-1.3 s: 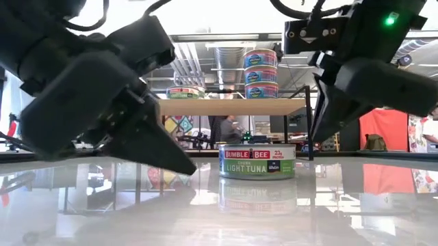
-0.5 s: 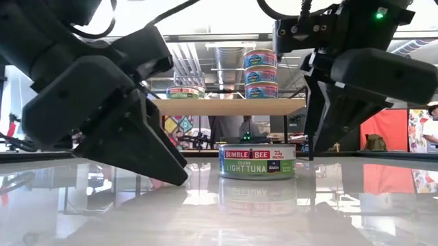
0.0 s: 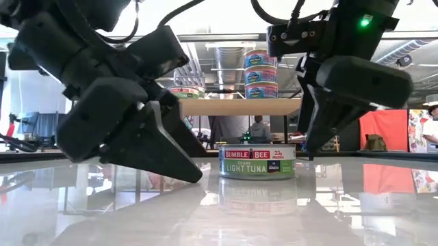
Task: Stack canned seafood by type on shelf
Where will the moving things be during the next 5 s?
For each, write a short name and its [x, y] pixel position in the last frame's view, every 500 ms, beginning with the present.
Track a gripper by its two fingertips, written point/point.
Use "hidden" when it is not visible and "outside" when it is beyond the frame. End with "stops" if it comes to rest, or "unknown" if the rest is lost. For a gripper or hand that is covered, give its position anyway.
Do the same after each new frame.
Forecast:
green Bumble Bee tuna can: [257, 161] [255, 161] [252, 161] [250, 161] [257, 162] [253, 159] [239, 145] [214, 94] [188, 42] [183, 40] [188, 59]
robot's left gripper: [203, 156]/[198, 179] [226, 161]/[222, 179] [240, 155]/[237, 170] [242, 153]/[241, 166] [247, 157]/[245, 166] [259, 161]/[262, 171] [245, 159]/[250, 160] [244, 151]/[249, 145] [197, 56]/[186, 30] [185, 46]/[186, 35] [188, 65]/[190, 57]
robot's right gripper: [313, 147]/[304, 132] [299, 149]/[295, 136] [294, 152]/[291, 137] [284, 150]/[283, 136] [280, 149]/[279, 134] [287, 152]/[284, 137] [278, 152]/[278, 137] [285, 148]/[284, 134] [266, 83]/[261, 77] [192, 41]/[197, 40] [178, 20]/[186, 23]

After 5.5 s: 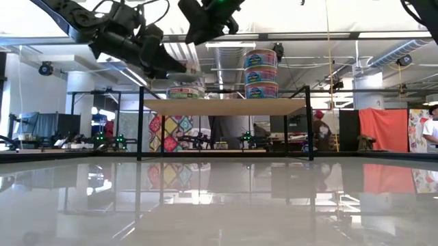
green Bumble Bee tuna can: [183, 72] [179, 78] [180, 78] [180, 78] [182, 80] [184, 81] [183, 81] stops
robot's left gripper: [184, 76]/[187, 69] [179, 86]/[182, 78] [179, 86]/[182, 79] [180, 85]/[183, 78] [183, 90]/[186, 83] [183, 90]/[185, 83] [182, 89]/[183, 83] [180, 89]/[181, 84] [178, 88]/[178, 82] [176, 85]/[176, 80] [180, 88]/[181, 83]
robot's right gripper: [187, 43]/[194, 44] [182, 50]/[190, 52] [179, 58]/[188, 61] [174, 66]/[183, 69] [175, 73]/[185, 76] [179, 79]/[189, 81] [183, 85]/[192, 86] [184, 87]/[193, 87] [184, 87]/[193, 87] [185, 88]/[194, 88] [187, 89]/[196, 89]

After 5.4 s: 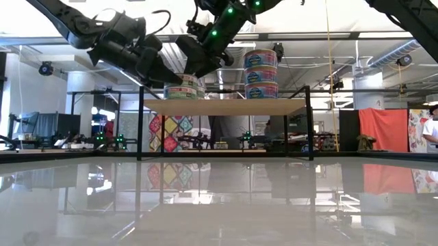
robot's left gripper: [179, 87]/[181, 82] [179, 87]/[181, 82] [177, 88]/[179, 84] [172, 90]/[175, 88] [172, 76]/[174, 72] [171, 69]/[174, 63] [170, 69]/[174, 64] [161, 71]/[169, 73] [163, 80]/[170, 82] [158, 76]/[165, 78] [158, 68]/[166, 72]
robot's right gripper: [189, 91]/[197, 91] [189, 91]/[198, 91] [189, 91]/[198, 91] [191, 92]/[200, 92] [190, 92]/[198, 91] [183, 85]/[191, 85] [182, 57]/[191, 58] [210, 28]/[217, 28] [213, 30]/[220, 30] [215, 33]/[221, 32] [216, 38]/[222, 37]

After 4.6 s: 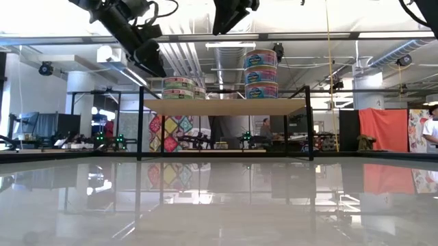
robot's left gripper: [159, 76]/[166, 78] [159, 73]/[166, 76] [163, 88]/[169, 92] [166, 87]/[174, 90] [170, 62]/[178, 62] [187, 76]/[197, 76] [179, 87]/[191, 88] [179, 87]/[190, 88] [177, 83]/[190, 85] [171, 84]/[184, 87] [172, 71]/[184, 71]
robot's right gripper: [215, 34]/[222, 34] [216, 38]/[222, 37] [218, 41]/[225, 40] [218, 42]/[225, 40] [219, 43]/[225, 41] [219, 43]/[225, 42] [226, 49]/[232, 48] stops

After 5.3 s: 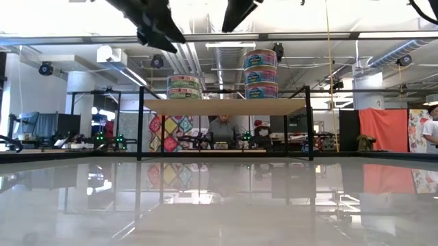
green Bumble Bee tuna can: hidden hidden hidden hidden hidden hidden hidden [422, 168] [422, 168] [366, 167] [317, 165]
robot's left gripper: [178, 52]/[186, 45] outside [202, 17]/outside [228, 24]/outside [237, 8]/outside [237, 15]/outside [235, 19]/outside [226, 39]/outside [218, 59]/[210, 1] [218, 66]/[213, 10] [188, 90]/[169, 40]
robot's right gripper: [225, 34]/[229, 33] [275, 18]/[274, 22] outside outside outside outside outside outside outside outside [371, 112]/[368, 112]

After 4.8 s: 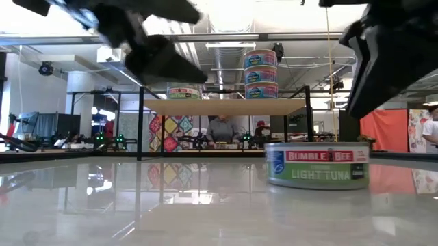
green Bumble Bee tuna can: [317, 165] [317, 165] [311, 165] [304, 165] [297, 165] [295, 165] [294, 164] [294, 164] [294, 164] [294, 164] [276, 165]
robot's left gripper: [206, 77]/[198, 21] [191, 112]/[177, 82] [221, 167]/[218, 167] [214, 182]/[195, 198] [224, 167]/[213, 179] [222, 165]/[198, 182] [222, 177]/[191, 184] [223, 177]/[204, 183] [238, 176]/[216, 182] [241, 169]/[231, 180] [265, 173]/[262, 184]
robot's right gripper: [363, 116]/[361, 115] [403, 120]/[398, 120] [419, 173]/[408, 170] [399, 179]/[373, 167] [351, 176]/[337, 162] [346, 176]/[334, 162] [344, 175]/[335, 163] [344, 176]/[334, 162] [351, 178]/[340, 166] [357, 171]/[342, 158] [317, 161]/[310, 151]

